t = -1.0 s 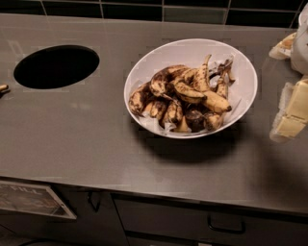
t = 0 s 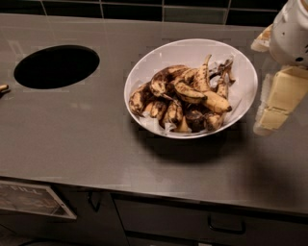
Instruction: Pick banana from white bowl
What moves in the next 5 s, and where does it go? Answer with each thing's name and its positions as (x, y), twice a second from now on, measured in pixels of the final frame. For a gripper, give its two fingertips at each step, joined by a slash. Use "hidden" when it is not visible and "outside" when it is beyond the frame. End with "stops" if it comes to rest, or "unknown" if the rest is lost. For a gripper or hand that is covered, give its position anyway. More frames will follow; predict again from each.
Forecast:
robot gripper: (262, 131)/(255, 47) (254, 128)/(250, 46) (247, 125)/(244, 45) (238, 123)/(239, 45) (228, 121)/(233, 49) (221, 118)/(230, 54) (223, 112)/(232, 61) (224, 108)/(233, 65) (223, 108)/(233, 65) (221, 110)/(231, 67) (220, 111)/(229, 70)

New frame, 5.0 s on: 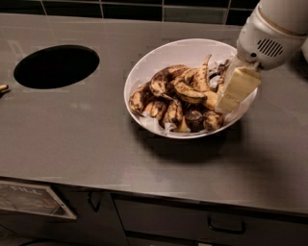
spotted yellow banana: (210, 89) (210, 89) (210, 89) (210, 89) (210, 89) (210, 89) (211, 87) (210, 85) (209, 82) (211, 77) (210, 68)
robot gripper: (220, 111)/(229, 70) (220, 113)/(228, 73) (219, 115)/(228, 75) (219, 117)/(227, 77) (218, 118)/(226, 79) (220, 114)/(225, 90) (222, 111)/(226, 95) (218, 103)/(223, 88) (215, 95)/(219, 81) (208, 86)/(214, 72) (205, 74)/(211, 60)

